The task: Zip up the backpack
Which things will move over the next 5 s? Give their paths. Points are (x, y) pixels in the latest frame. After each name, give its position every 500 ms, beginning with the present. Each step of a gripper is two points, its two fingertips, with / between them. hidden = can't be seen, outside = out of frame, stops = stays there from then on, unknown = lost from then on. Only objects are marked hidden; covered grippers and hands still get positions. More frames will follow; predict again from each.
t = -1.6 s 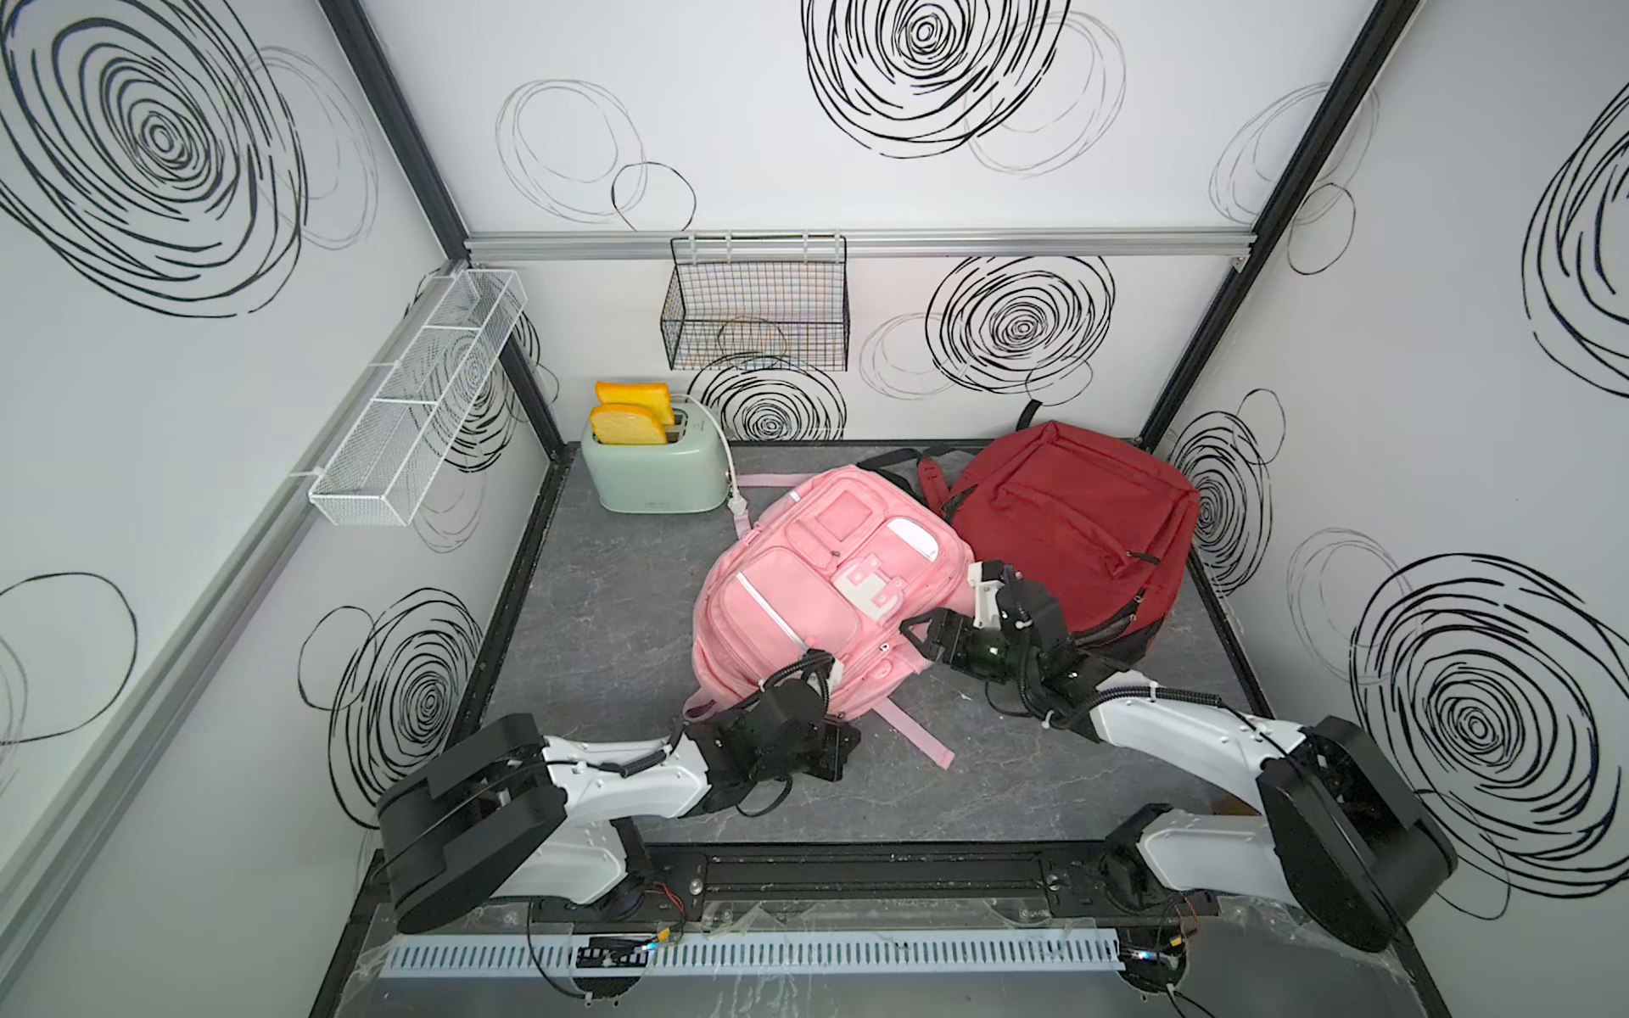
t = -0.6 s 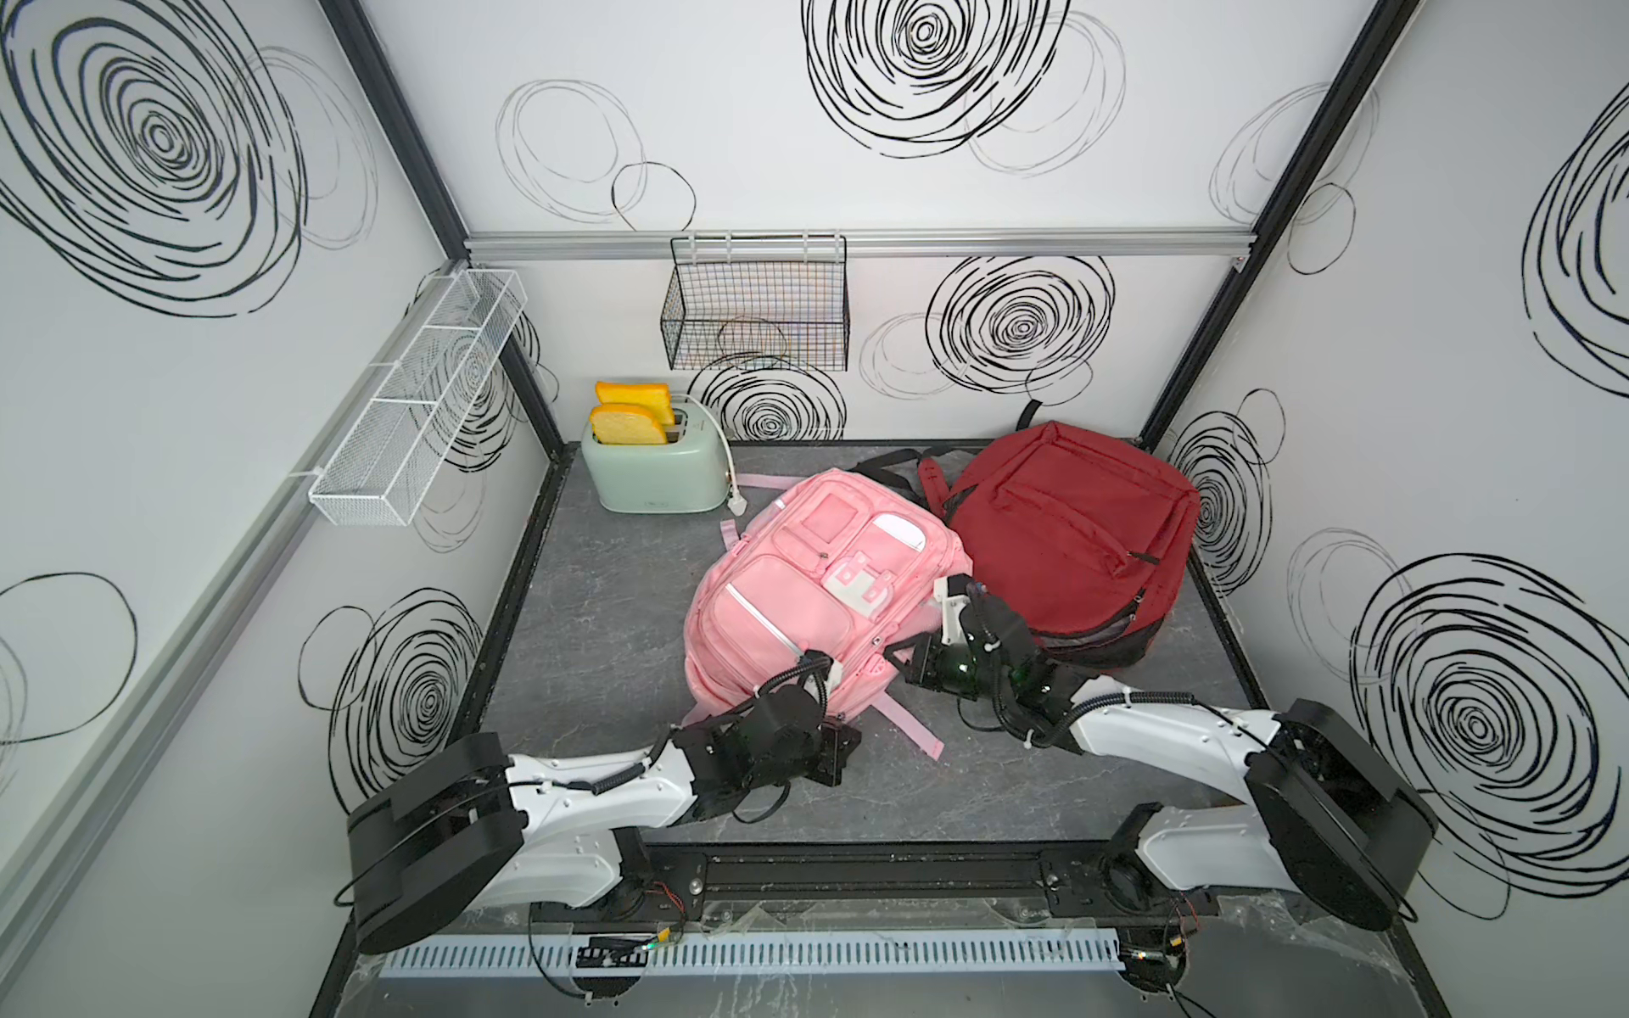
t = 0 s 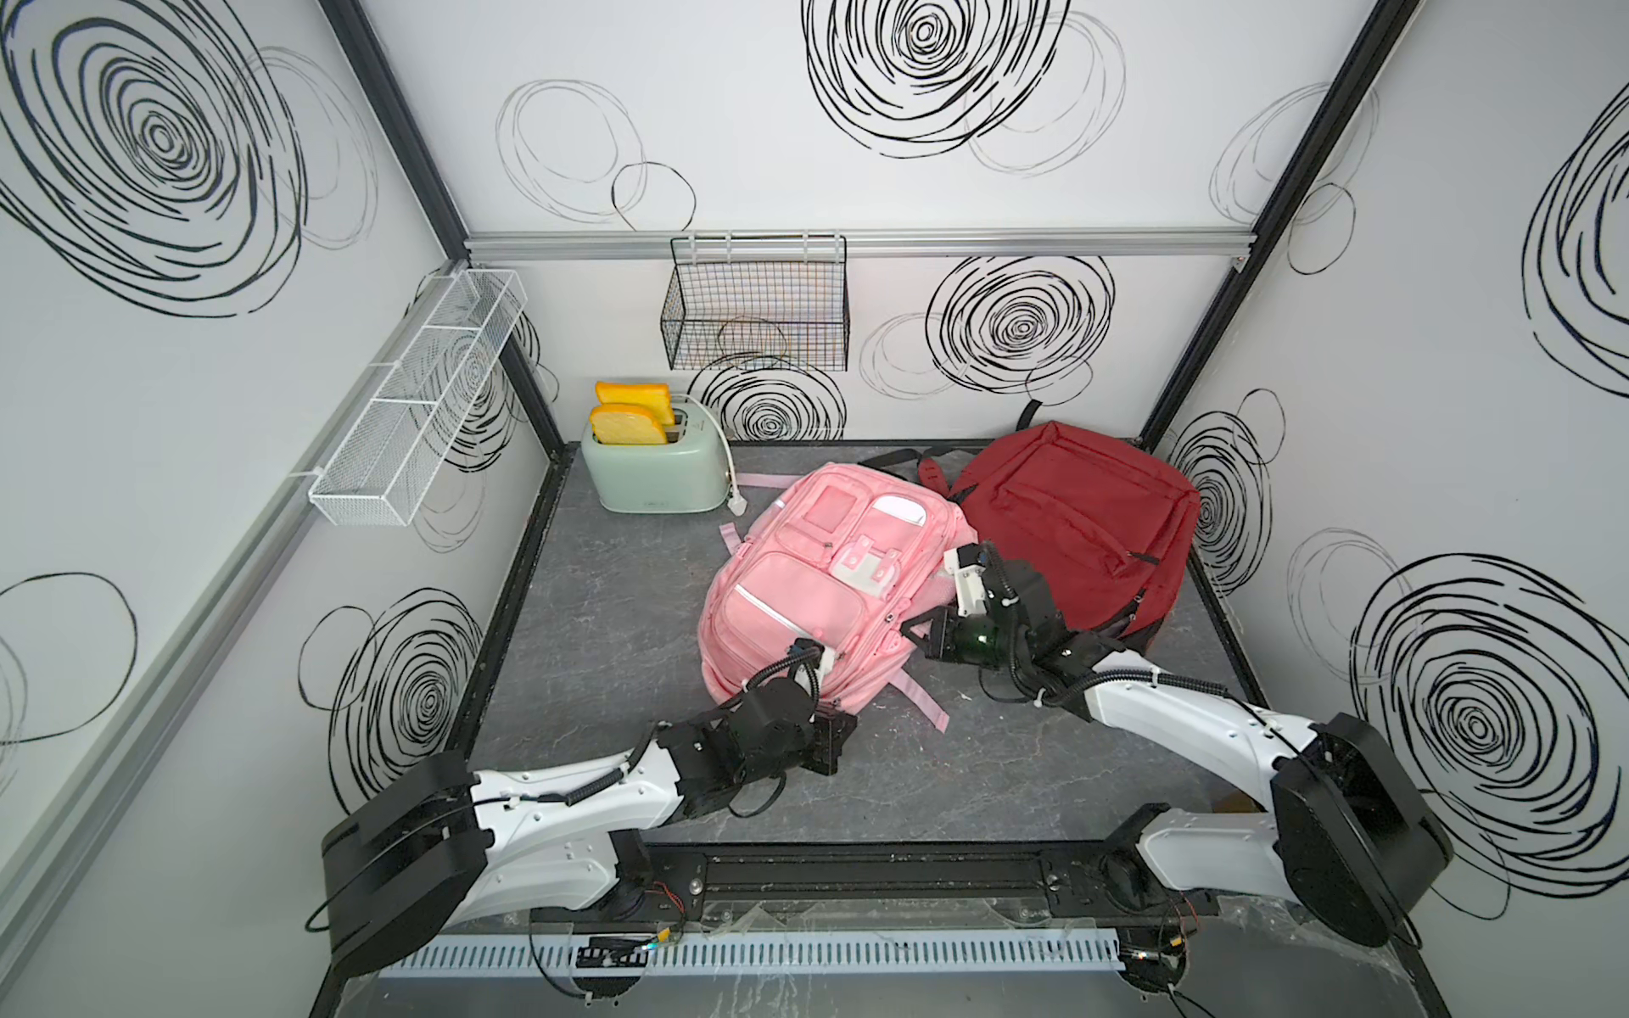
robot's left gripper: (854, 719)/(856, 720) (835, 739)/(852, 744) (834, 738)/(852, 744) (839, 734)/(856, 740) (848, 728)/(863, 731) (853, 717)/(858, 718) (848, 718)/(849, 718) (834, 719)/(835, 719) (825, 720)/(847, 726) (786, 663)/(819, 666) (818, 661)/(849, 666)

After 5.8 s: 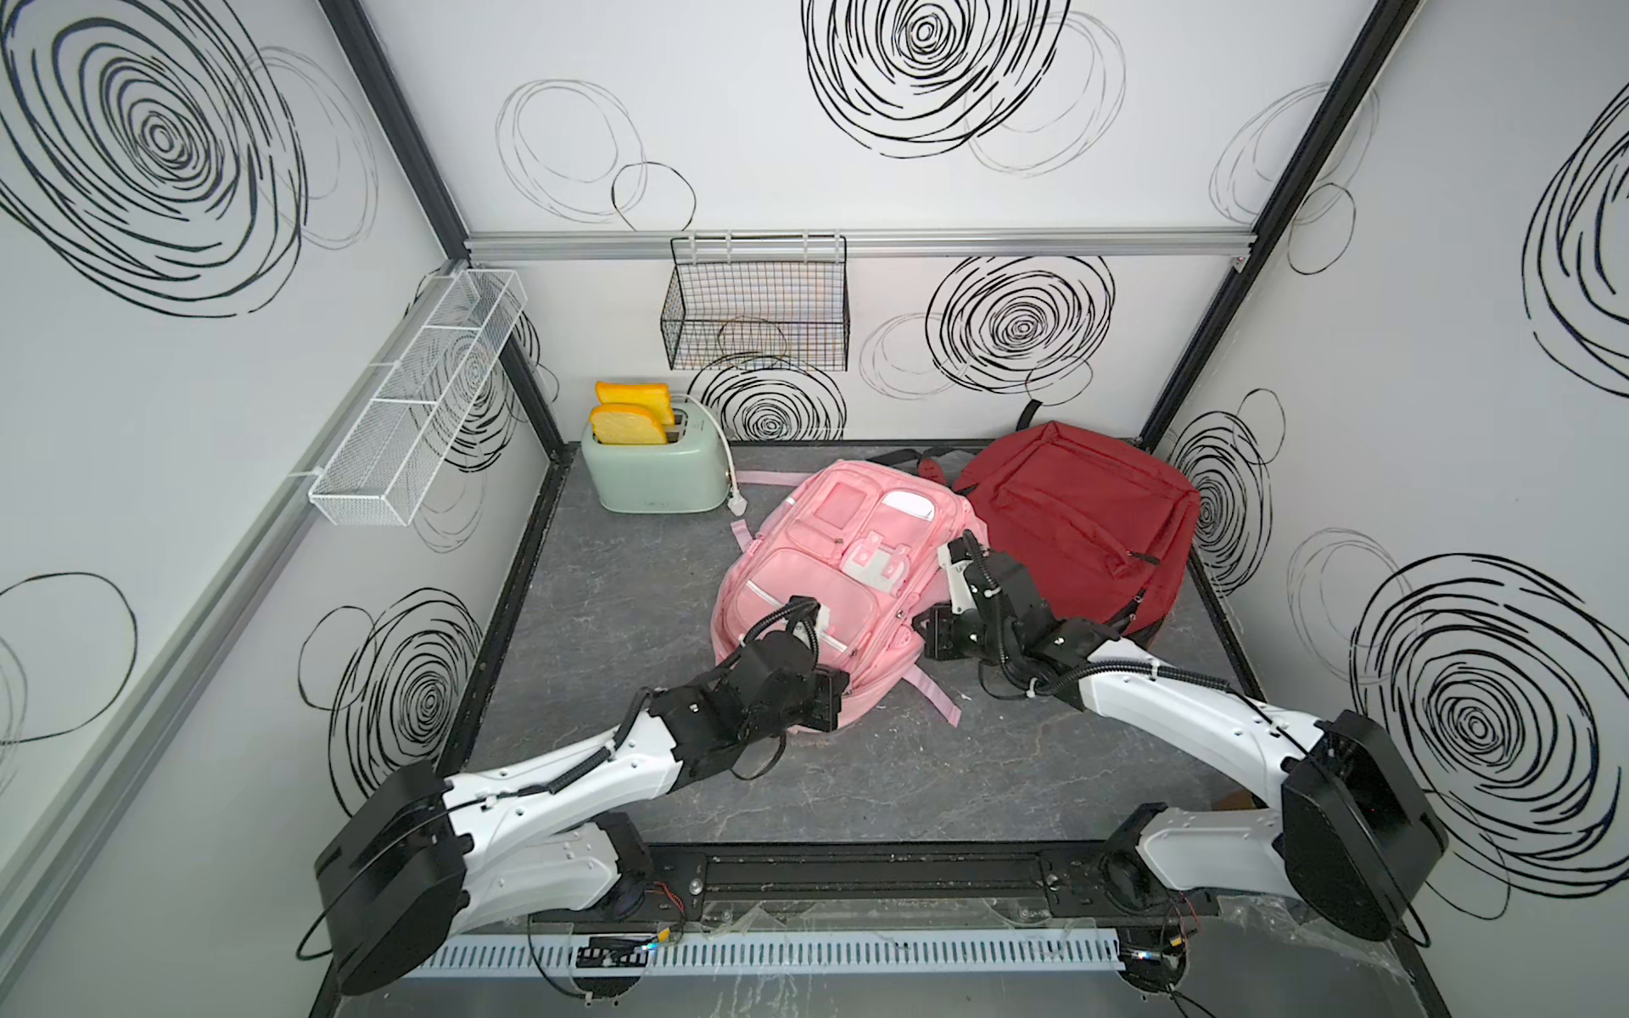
robot's left gripper: (849, 676)/(849, 676) (830, 678)/(854, 683) (844, 685)/(865, 689) (860, 694)/(864, 695) (844, 687)/(848, 688) (829, 678)/(833, 679) (821, 678)/(824, 678) (804, 688)/(804, 689) (821, 660)/(846, 664) (835, 671)/(859, 674) (855, 677)/(855, 677)

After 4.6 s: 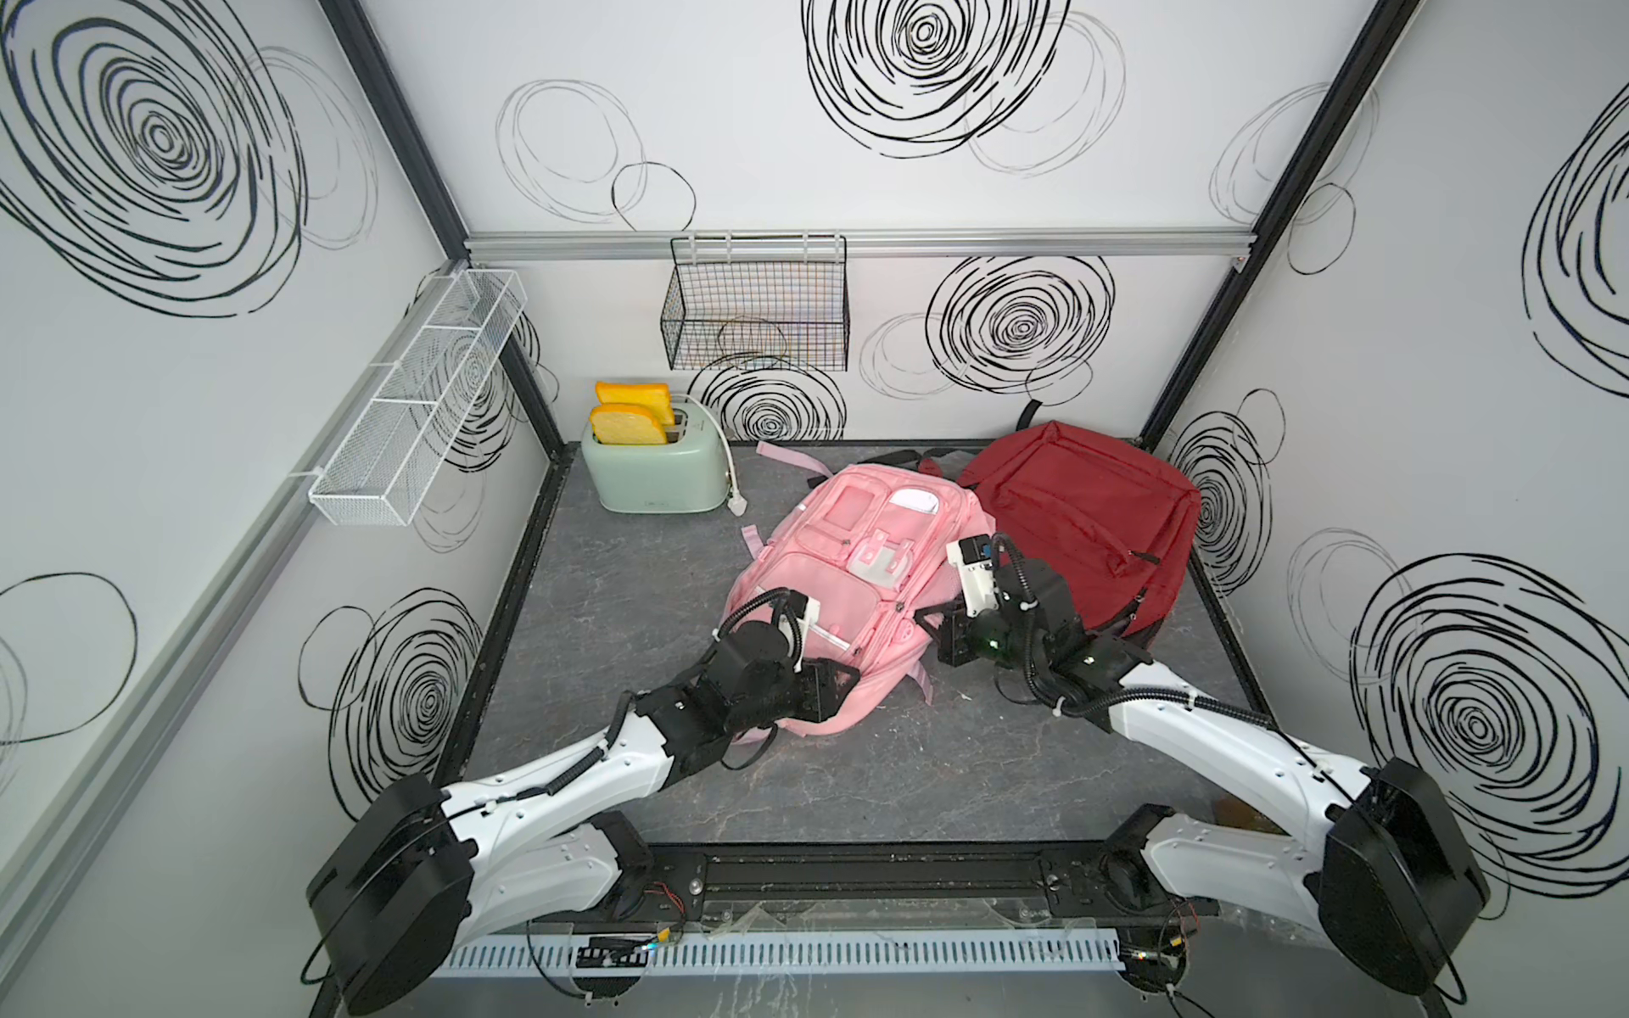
pink backpack: (853, 590) (850, 593) (850, 593) (841, 599) (822, 601) (822, 603) (825, 606) (822, 598) (822, 588) (853, 606) (851, 606)
robot's left gripper: (841, 672)/(860, 675) (852, 678)/(852, 678) (837, 682)/(837, 682) (821, 696)/(838, 697) (817, 693)/(834, 694) (789, 674)/(809, 673) (753, 665)/(773, 660) (751, 663)/(770, 659) (760, 668)/(781, 664) (778, 673)/(802, 671) (808, 688)/(830, 687)
robot's right gripper: (915, 615)/(918, 615) (913, 617)/(916, 616) (916, 616)/(919, 615) (899, 637)/(923, 635) (860, 688)/(890, 700) (883, 706)/(911, 724) (824, 718)/(849, 735) (818, 701)/(823, 706) (818, 686)/(820, 687) (845, 703)/(847, 702) (852, 701)/(854, 699)

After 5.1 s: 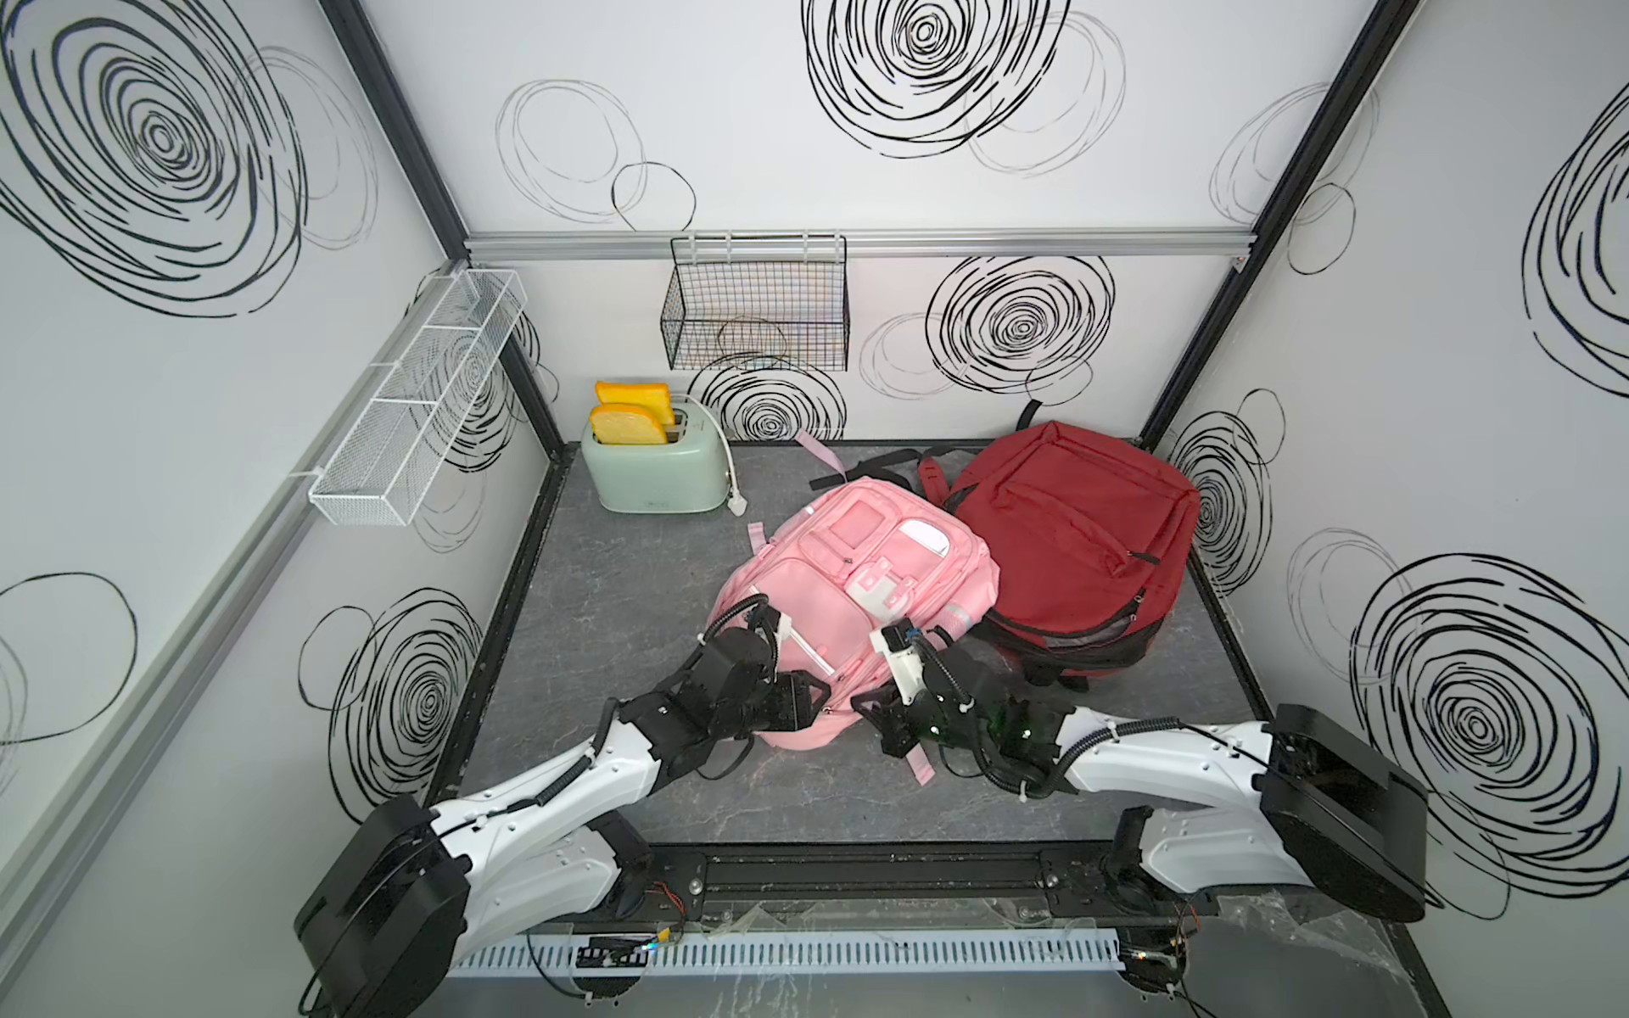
robot's left gripper: (810, 691)/(832, 690) (832, 707)/(846, 708) (838, 707)/(839, 707) (835, 709)/(835, 709) (819, 704)/(843, 705) (825, 695)/(853, 699) (845, 710)/(853, 712) (839, 709)/(862, 717) (846, 716)/(847, 716) (833, 696)/(833, 696) (796, 691)/(828, 694)

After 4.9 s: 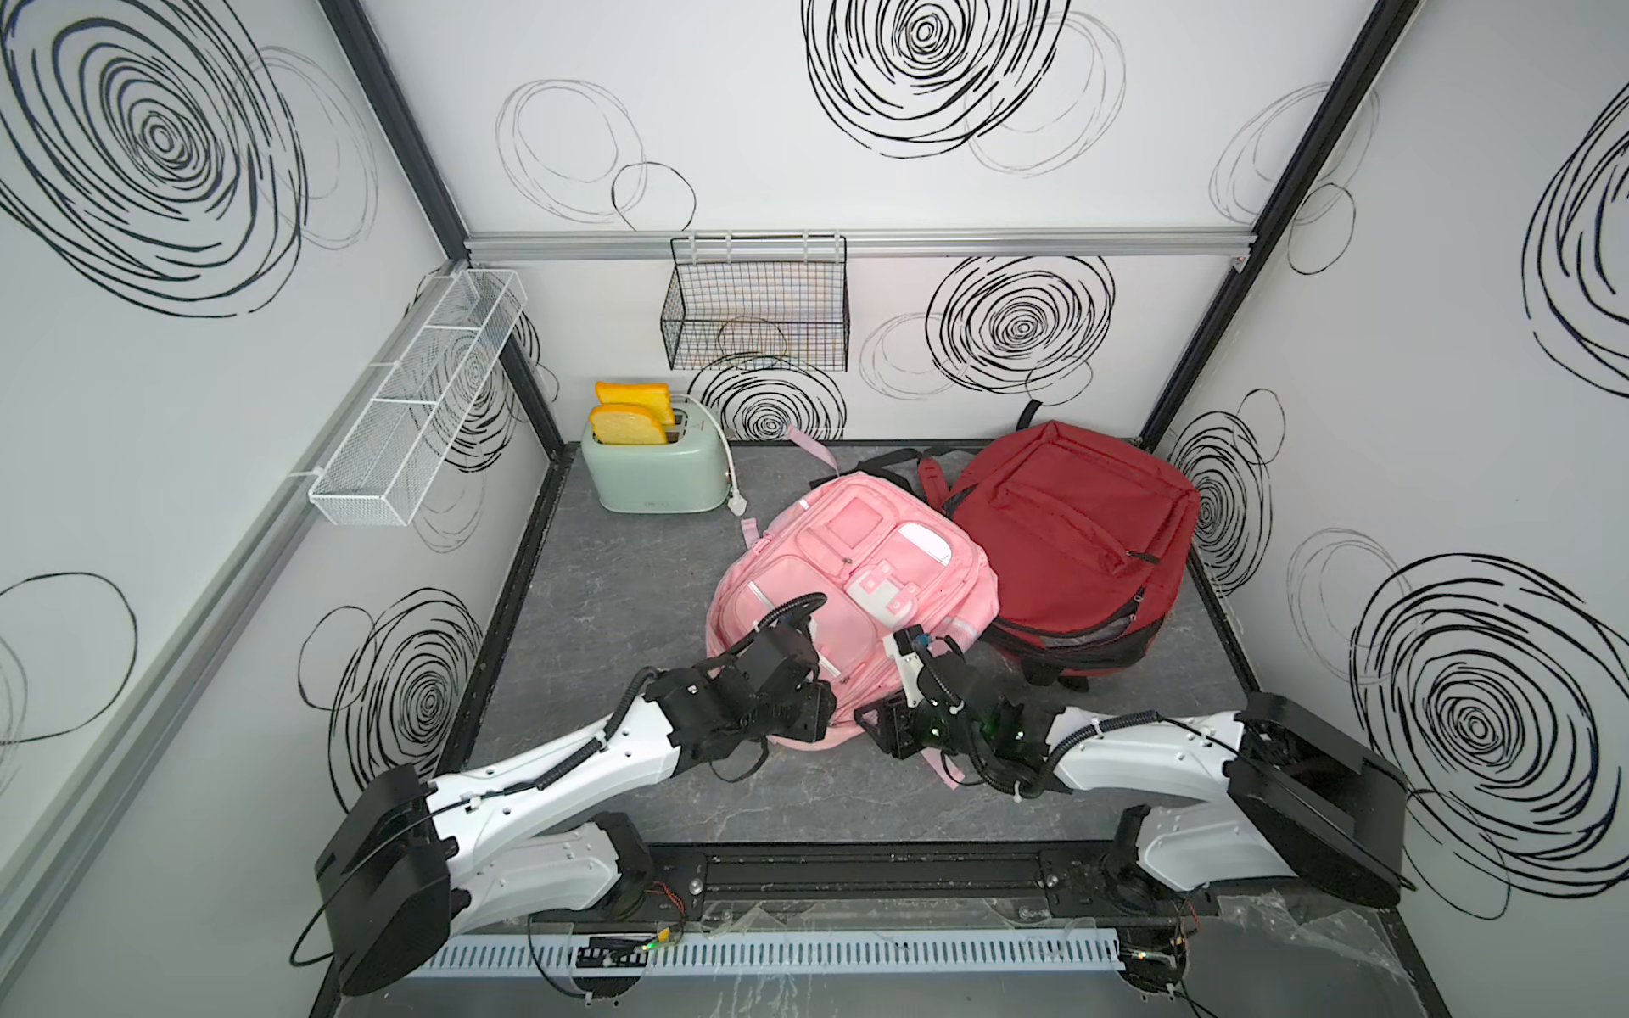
robot's left gripper: (806, 696)/(837, 701) (776, 703)/(806, 700) (779, 739)/(811, 732) (805, 734)/(806, 734) (806, 736)/(807, 736) (799, 738)/(800, 738) (798, 743)/(799, 743) (799, 745)/(800, 745) (802, 745)/(803, 745) (802, 745)/(803, 745) (800, 713)/(823, 711)
robot's right gripper: (856, 714)/(877, 707) (865, 708)/(890, 708) (869, 719)/(895, 719) (871, 736)/(898, 734) (850, 737)/(872, 733) (830, 756)/(849, 766) (834, 718)/(848, 741) (824, 725)/(838, 752) (832, 715)/(842, 737) (837, 726)/(838, 728) (842, 713)/(843, 714)

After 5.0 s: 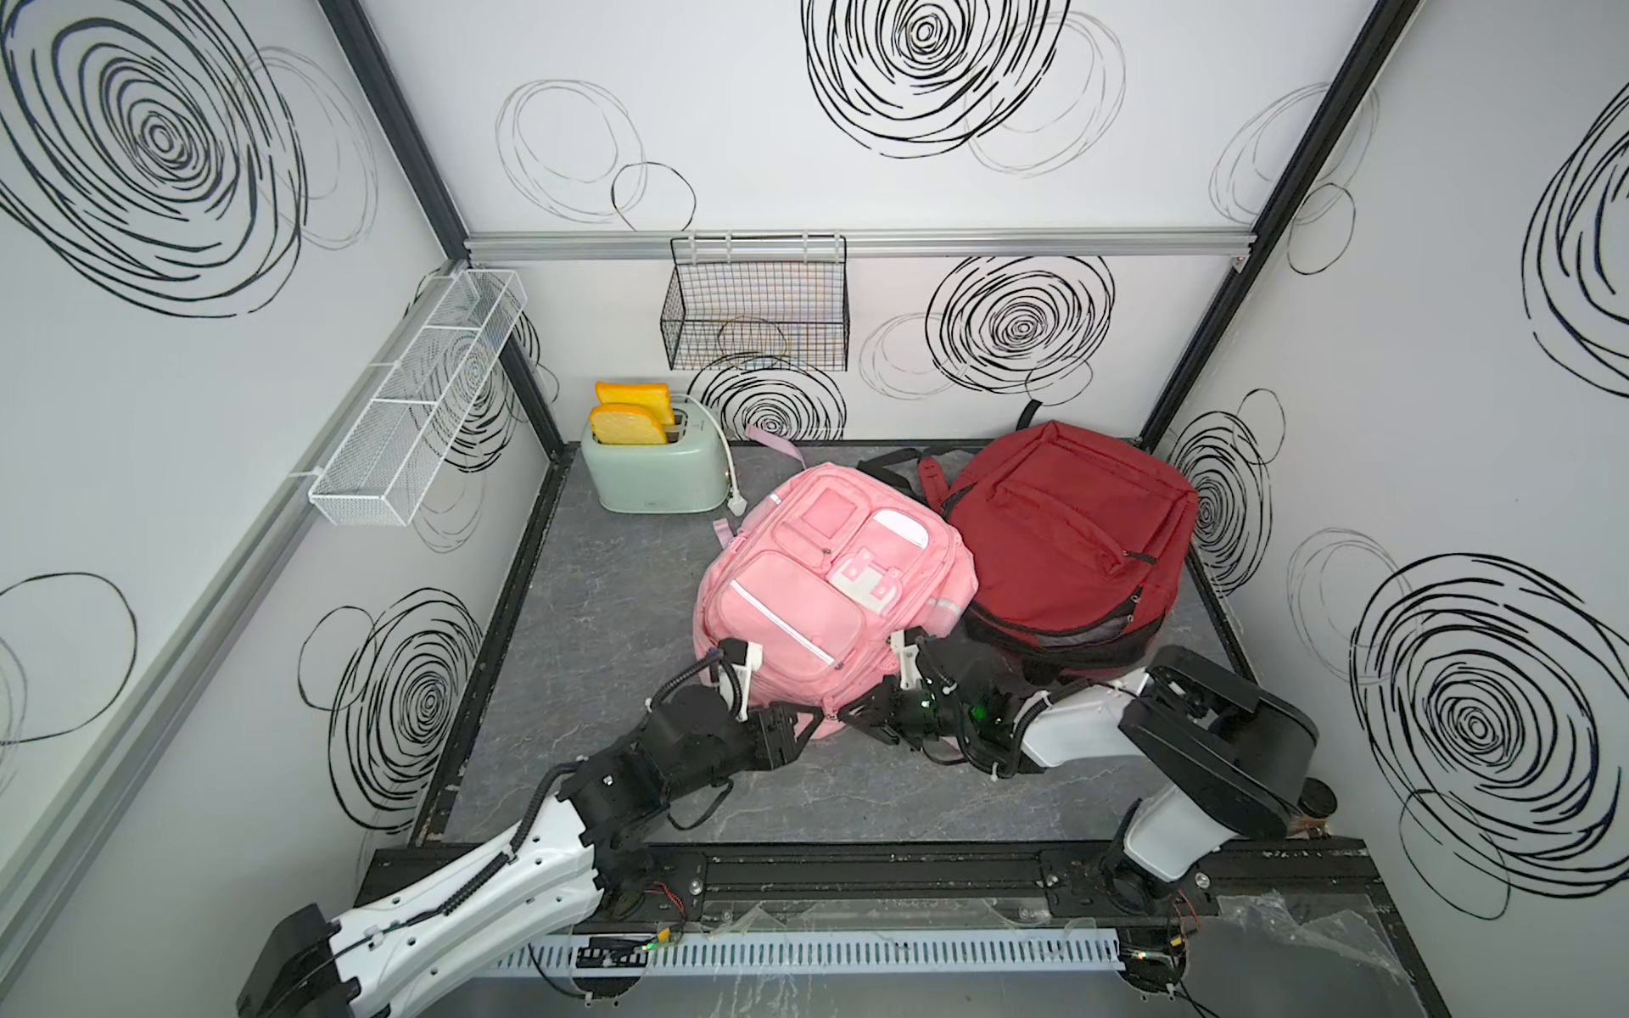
robot's left gripper: (800, 712)/(823, 710) (811, 651)/(838, 647) (815, 670)/(841, 666) (831, 685)/(847, 683) (843, 692)/(852, 690) (845, 694)/(854, 691) (849, 692)/(859, 689) (854, 694)/(860, 691) (857, 697)/(864, 694) (860, 696)/(862, 696) (830, 678)/(832, 677)
robot's right gripper: (842, 712)/(843, 714) (857, 705)/(859, 704) (855, 697)/(856, 696) (856, 695)/(857, 695) (862, 696)/(863, 696) (861, 698)/(861, 698) (860, 699)/(860, 699) (860, 700)/(860, 700) (860, 702)/(861, 702) (862, 704)/(863, 704) (868, 681)/(869, 681)

